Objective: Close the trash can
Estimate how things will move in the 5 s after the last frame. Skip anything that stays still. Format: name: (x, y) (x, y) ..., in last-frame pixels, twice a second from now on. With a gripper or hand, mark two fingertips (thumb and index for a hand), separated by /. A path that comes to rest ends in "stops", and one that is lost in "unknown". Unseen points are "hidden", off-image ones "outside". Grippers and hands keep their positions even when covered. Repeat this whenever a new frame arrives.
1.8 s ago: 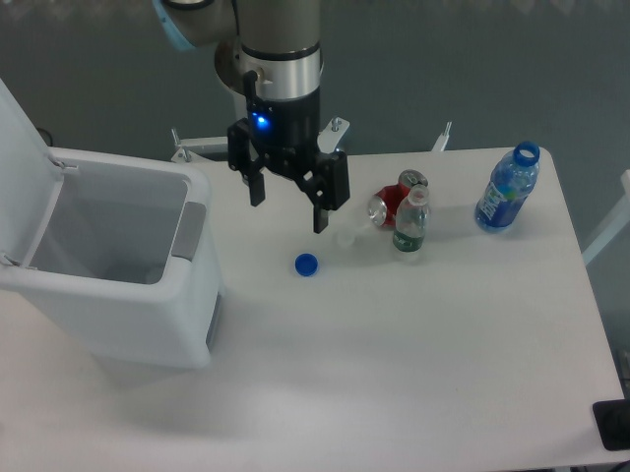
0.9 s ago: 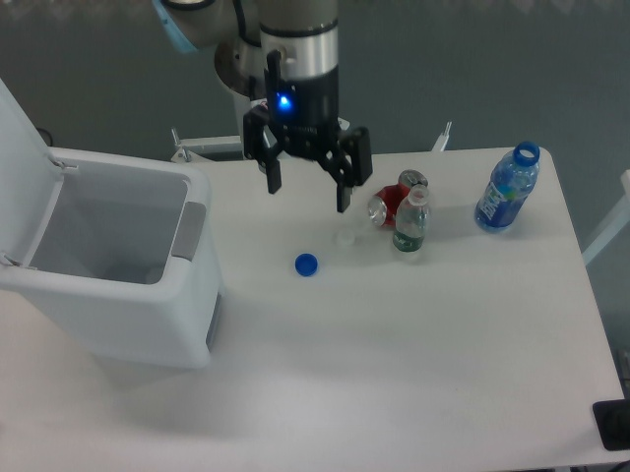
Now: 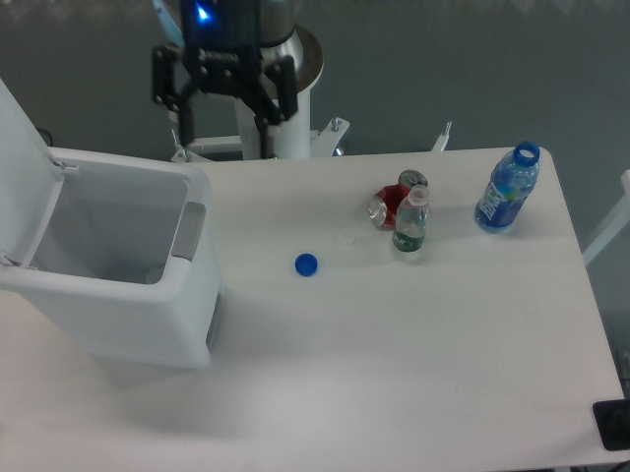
gripper: (264, 159)/(191, 148) (186, 133)/(104, 114) (95, 74)/(7, 38) (20, 54)/outside outside outside outside outside outside outside outside

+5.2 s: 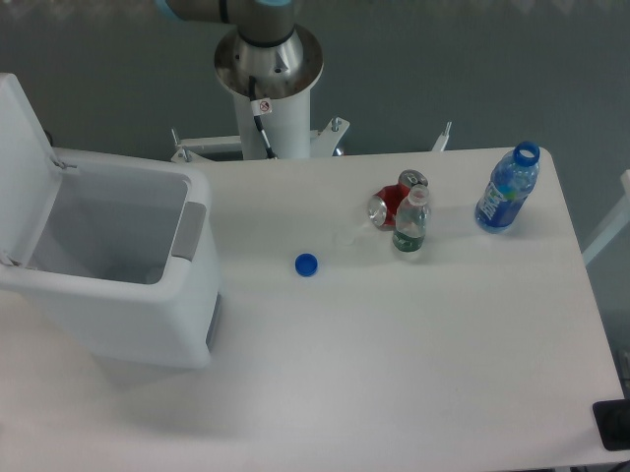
white trash can lid: (19, 171) (28, 174) (43, 182) (63, 194) (77, 206) (85, 211) (89, 214) stops
gripper: outside outside (4, 170)/outside (56, 189)/outside (107, 203)/(35, 172) (135, 219)/(65, 190) (153, 236)/(84, 207) (165, 239)/(96, 211) (170, 236)/(101, 209) (201, 226)/(130, 205) (225, 223)/(154, 208)

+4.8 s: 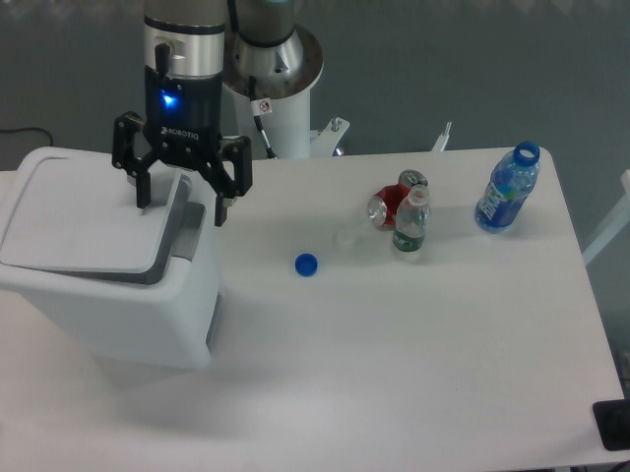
gripper: (216, 223)/(145, 206) (231, 224)/(160, 211) (232, 231)/(162, 217) (233, 237)/(163, 223) (234, 241)/(165, 227) (236, 245)/(167, 231) (236, 245)/(167, 231) (240, 241)/(169, 227) (280, 220)/(206, 212) (345, 194)/(271, 190) (406, 157)/(338, 149)

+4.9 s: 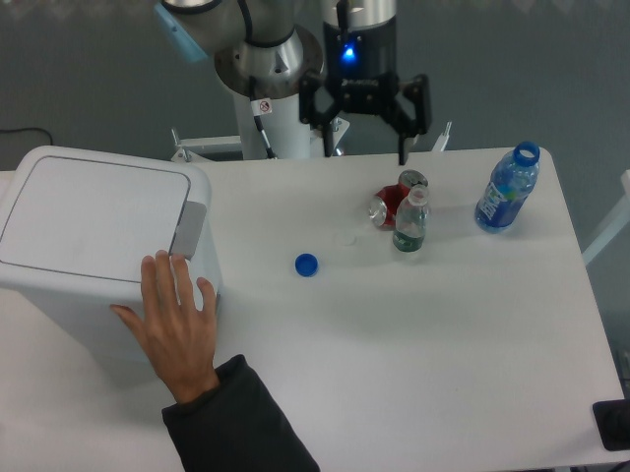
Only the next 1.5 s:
human hand: (112, 307)/(148, 259) (121, 308)/(147, 257) (130, 309)/(146, 255) (130, 309)/(149, 256)
gripper: (400, 162)/(331, 154) (456, 114)/(392, 108) (513, 39)/(452, 29) outside

